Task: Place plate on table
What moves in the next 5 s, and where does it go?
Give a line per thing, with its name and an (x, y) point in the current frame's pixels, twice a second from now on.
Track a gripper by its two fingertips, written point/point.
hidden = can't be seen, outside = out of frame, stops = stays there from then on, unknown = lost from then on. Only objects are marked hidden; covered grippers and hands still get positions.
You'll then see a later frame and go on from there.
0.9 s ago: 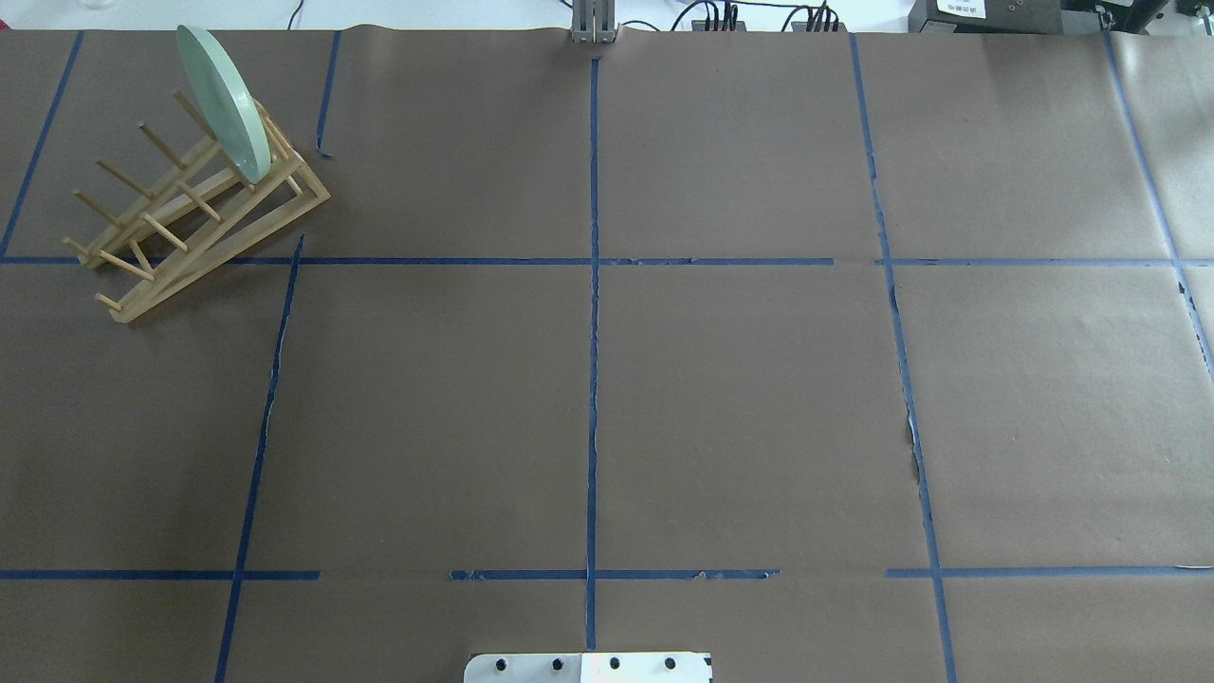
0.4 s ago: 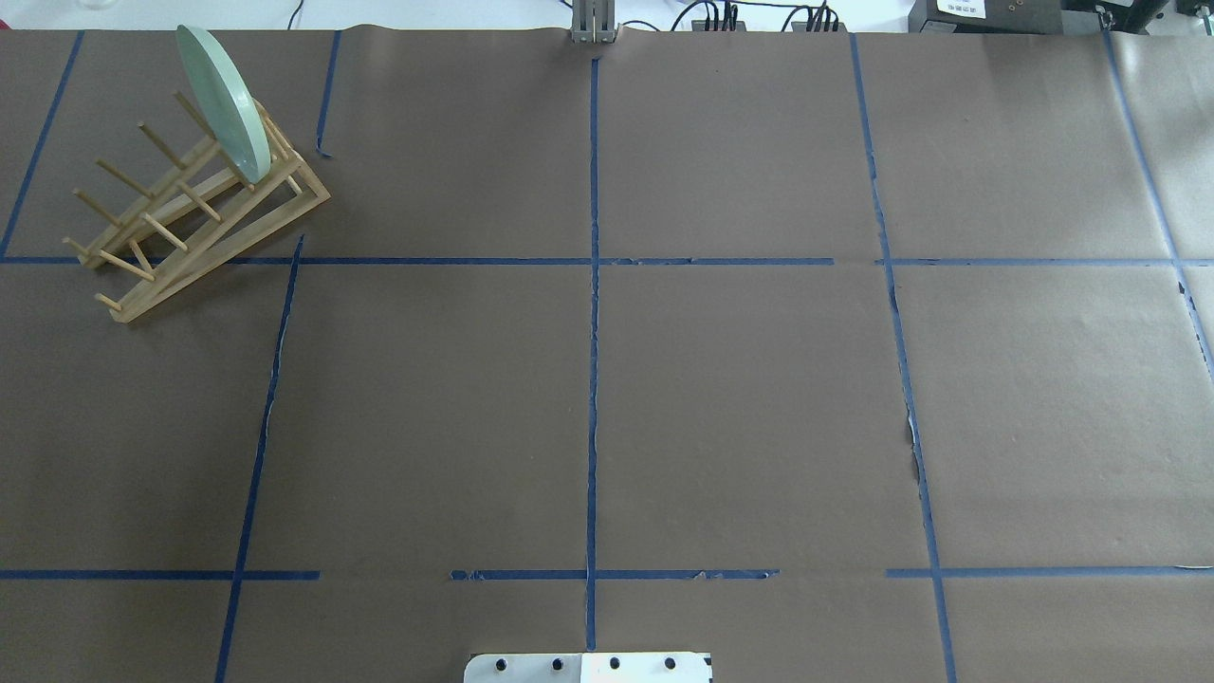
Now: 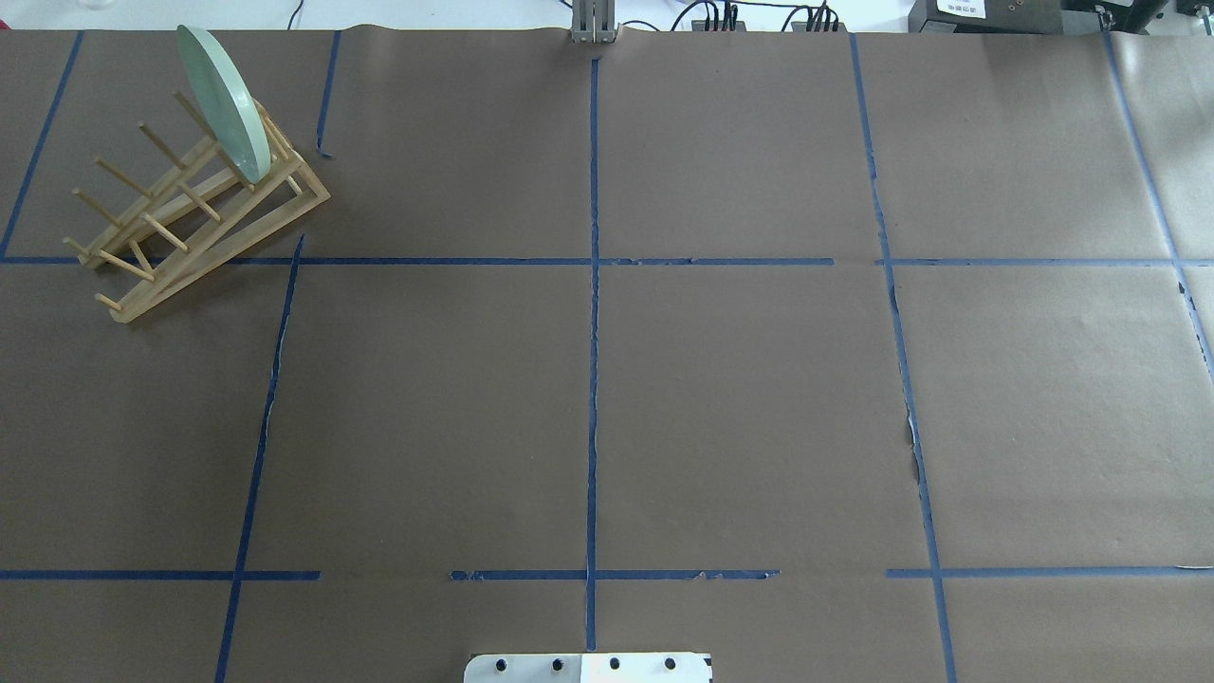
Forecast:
pale green plate: (224, 102) (224, 102) (224, 102) (224, 102) (224, 102) (224, 102) (214, 59) (254, 19) (332, 48) (390, 195) (410, 342)
robot's left gripper: outside outside outside/(51, 17) (114, 65)/outside (180, 64)/outside (201, 42)/(206, 10) (198, 4)/(199, 3) outside outside (452, 142)/(453, 141) (478, 324)/(479, 324)

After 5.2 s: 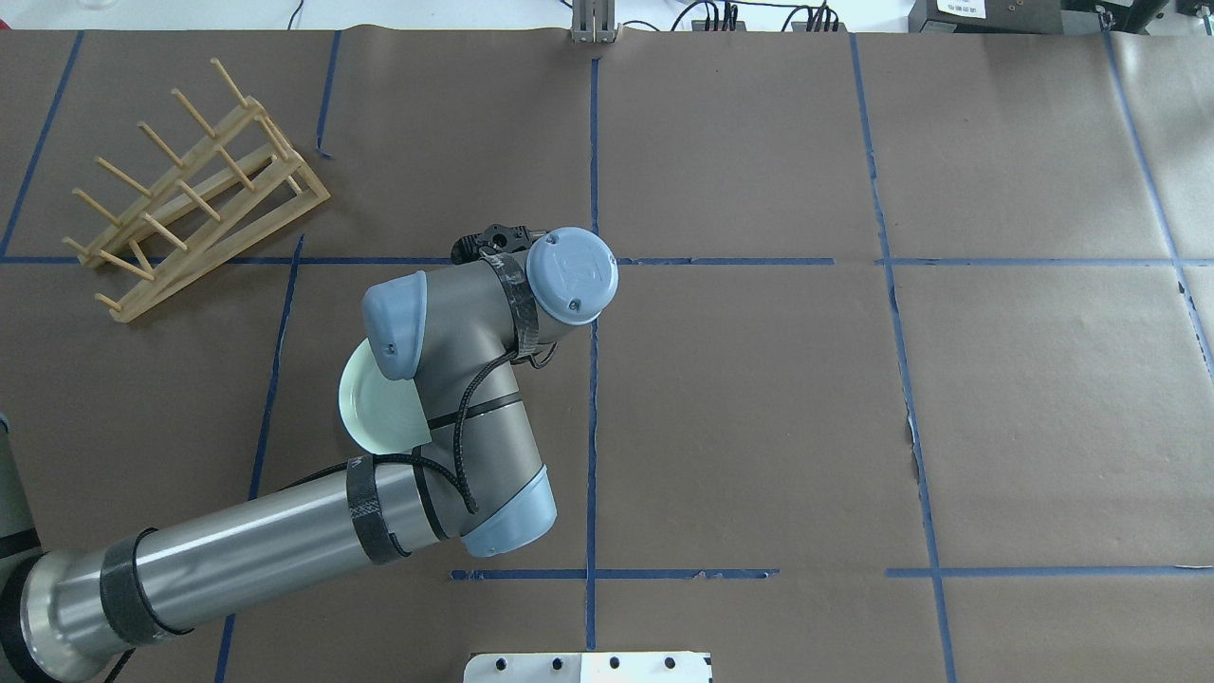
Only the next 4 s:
robot's left gripper: (481, 355)/(482, 355) (468, 364)/(487, 359) (405, 305)/(482, 301) (200, 190)/(275, 209) outside outside outside outside outside

